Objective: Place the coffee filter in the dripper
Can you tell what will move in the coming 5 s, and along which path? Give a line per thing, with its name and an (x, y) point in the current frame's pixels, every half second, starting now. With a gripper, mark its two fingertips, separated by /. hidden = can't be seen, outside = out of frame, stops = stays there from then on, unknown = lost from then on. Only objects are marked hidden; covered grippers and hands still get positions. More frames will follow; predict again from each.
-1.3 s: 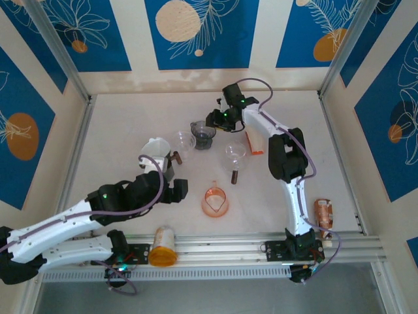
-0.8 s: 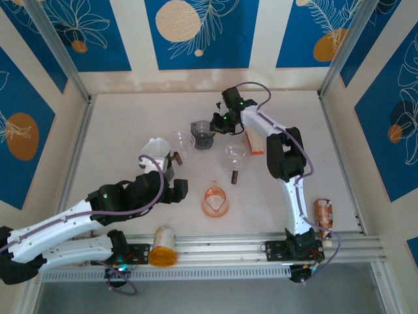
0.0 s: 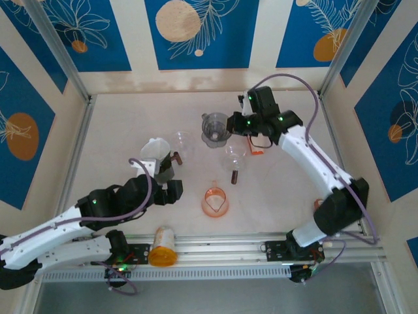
smoky gray dripper: (216, 130) (215, 150) (215, 171) (214, 192) stops
robot's right gripper: (227, 126)/(228, 126) (225, 175)/(226, 175) (225, 184)/(226, 184) (224, 187)/(231, 186) (229, 179)/(243, 179) (252, 141)/(261, 142) (255, 128)/(262, 129) (252, 122)/(257, 123) (253, 125)/(257, 125) (257, 123)/(257, 124) (264, 114)/(264, 114)

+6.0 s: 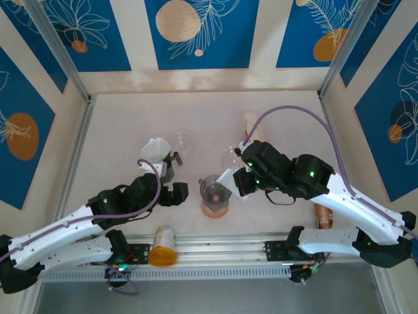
white paper coffee filter: (234, 183) (228, 187) (220, 189) (216, 189) stops
robot's left gripper: (161, 184)/(184, 185) (162, 185)/(185, 187) (163, 185)/(185, 187) (164, 186)/(186, 188) (177, 179)/(198, 182) (193, 180)/(206, 182) (194, 187)/(204, 189) stops
robot's right gripper: (237, 177)/(237, 177) (223, 181)/(223, 181) (212, 185)/(212, 185) (209, 191)/(214, 188) (222, 184)/(236, 178) (230, 186)/(244, 181) (224, 184)/(237, 180) (226, 186)/(239, 182) (216, 189)/(232, 183) (218, 192)/(233, 185) (218, 192)/(233, 185)

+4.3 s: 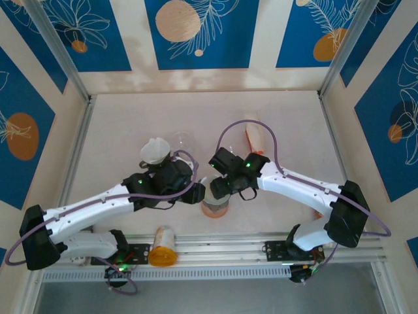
robot's left gripper: (193, 189)/(202, 191) (194, 189)/(204, 191) (194, 189)/(204, 191) (194, 189)/(204, 191) (195, 189)/(205, 191) (193, 188)/(206, 190) (190, 184)/(203, 186) (190, 160)/(201, 160) (200, 140)/(213, 141) (204, 141)/(216, 143) (204, 141)/(216, 142)
robot's right gripper: (218, 191)/(233, 184) (218, 192)/(233, 185) (218, 192)/(233, 184) (225, 182)/(241, 176) (228, 183)/(245, 177) (232, 178)/(249, 174) (234, 177)/(251, 173) (240, 177)/(257, 174) (249, 179)/(266, 178) (246, 159)/(260, 163) (240, 146)/(252, 150)

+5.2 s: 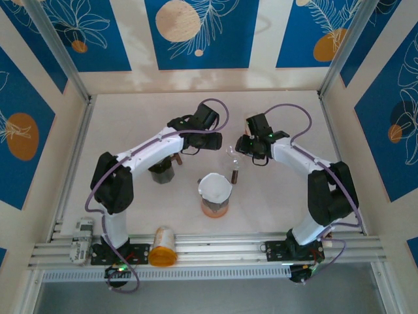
smoky gray dripper: (215, 192) (215, 192) (215, 192) (215, 192) (215, 192) (215, 192) (215, 192) (215, 192) (215, 192) (218, 187) (221, 176)
white paper coffee filter: (215, 188) (215, 188) (215, 188) (215, 188) (215, 188) (215, 188) (215, 188) (215, 188) (216, 187) (219, 183) (221, 171)
orange glass carafe: (215, 201) (215, 201) (215, 201) (215, 201) (215, 201) (215, 201) (215, 201) (215, 201) (215, 201) (218, 197) (220, 187)
clear glass server with wooden handle: (234, 160) (245, 170) (256, 181) (263, 188) (264, 191) stops
robot's left gripper: (204, 141)/(217, 142) (198, 137)/(212, 139) (196, 183)/(211, 192) (197, 207)/(213, 219) (192, 205)/(209, 216) (185, 205)/(200, 213) (188, 212)/(195, 214) (198, 214)/(199, 215) (204, 212)/(204, 212) (206, 206)/(206, 206) (211, 195)/(211, 195)
robot's right gripper: (240, 147)/(250, 150) (252, 153)/(254, 153) (270, 174)/(272, 174) (276, 186)/(278, 186) (273, 186)/(279, 187) (257, 185)/(270, 185) (237, 219)/(248, 215) (229, 219)/(236, 217) (227, 218)/(232, 216) (225, 210)/(231, 210) (226, 198)/(232, 198)

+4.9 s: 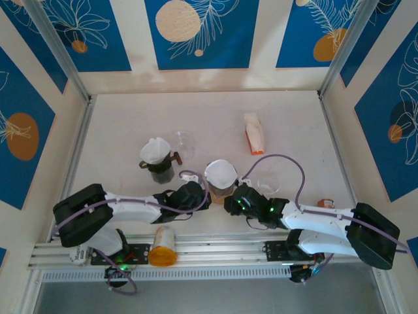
smoky gray dripper: (221, 179) (222, 165) (224, 154) (225, 147) stops
white paper coffee filter: (221, 174) (223, 159) (224, 147) (225, 141) stops
orange glass carafe: (220, 189) (222, 176) (223, 165) (224, 159) stops
clear glass server with wooden handle: (266, 192) (266, 192) (266, 192) (266, 192) (266, 192) (266, 192) (266, 192) (265, 191) (257, 193) (234, 201) (219, 204)
robot's left gripper: (210, 197)/(210, 197) (213, 186)/(214, 186) (215, 173)/(215, 173) (215, 167)/(215, 167) (213, 170)/(213, 170) (211, 169)/(214, 168) (211, 179)/(220, 177) (185, 181)/(201, 180) (164, 182)/(180, 182) (148, 185)/(166, 183) (141, 187)/(160, 186)
robot's right gripper: (226, 201)/(232, 200) (227, 187)/(232, 187) (227, 175)/(232, 176) (226, 170)/(232, 171) (227, 169)/(237, 171) (235, 176)/(247, 178) (250, 182)/(263, 185) (256, 183)/(269, 186) (254, 184)/(258, 184) (227, 195)/(228, 195) (206, 199)/(209, 198)

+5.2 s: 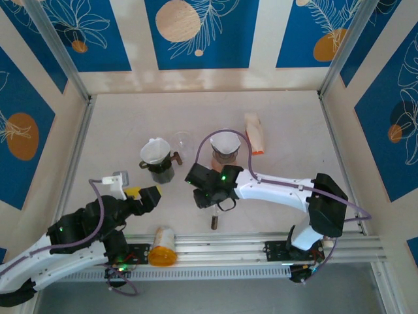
clear transparent dripper: (183, 145) (183, 145) (183, 145) (183, 145) (182, 145) (181, 145) (184, 140) (185, 119) (191, 127) (200, 150) (209, 167)
robot's left gripper: (141, 188)/(159, 187) (136, 189)/(155, 187) (132, 189)/(150, 187) (130, 188)/(148, 187) (129, 188)/(147, 186) (128, 188)/(146, 186) (128, 188)/(146, 186) (130, 187)/(149, 185) (136, 185)/(155, 183) (140, 186)/(159, 184) (141, 186)/(160, 184)
robot's right gripper: (201, 200)/(209, 196) (186, 145)/(196, 144) (185, 134)/(194, 134) (188, 139)/(196, 140) (189, 145)/(198, 146) (193, 146)/(195, 146) (193, 141)/(193, 141) (197, 116)/(198, 116) (202, 112)/(203, 112) (229, 170)/(230, 170) (230, 182)/(231, 182)

